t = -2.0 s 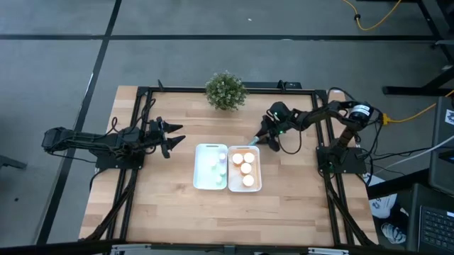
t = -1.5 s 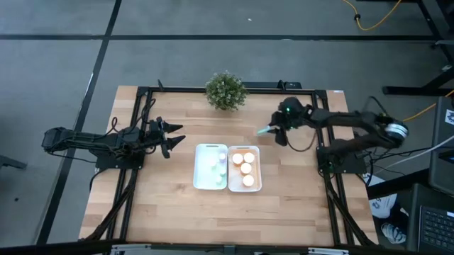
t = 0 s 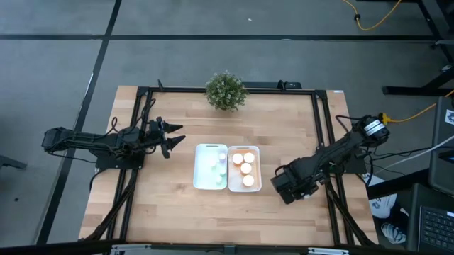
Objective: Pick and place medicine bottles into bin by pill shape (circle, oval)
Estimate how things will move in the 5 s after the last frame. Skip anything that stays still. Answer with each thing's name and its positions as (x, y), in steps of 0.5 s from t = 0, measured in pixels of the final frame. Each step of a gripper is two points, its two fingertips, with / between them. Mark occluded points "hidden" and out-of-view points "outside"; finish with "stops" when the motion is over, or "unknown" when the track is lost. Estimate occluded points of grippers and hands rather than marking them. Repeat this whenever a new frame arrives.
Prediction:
robot's right gripper: (303, 198)/(310, 195) (304, 199)/(311, 196) (303, 200)/(310, 197) (299, 199)/(309, 195) (303, 200)/(314, 196) (300, 199)/(310, 196) (299, 198)/(308, 195) (299, 199)/(308, 196) (301, 197)/(306, 195) (275, 179)/(280, 176) (235, 163)/(237, 157)

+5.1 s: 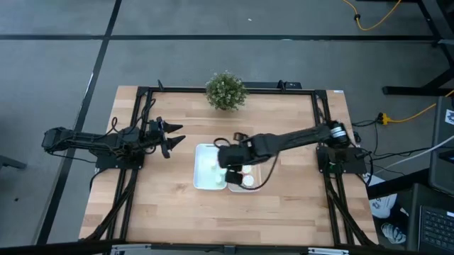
robot's right gripper: (229, 163)/(231, 157) (211, 170)/(211, 164) (211, 176)/(210, 171) (213, 178)/(213, 172) (212, 178)/(212, 172) (212, 179)/(212, 171) (208, 180)/(208, 169) (215, 163)/(215, 152) (256, 153)/(256, 142) (281, 146)/(280, 135) (290, 149)/(289, 138)

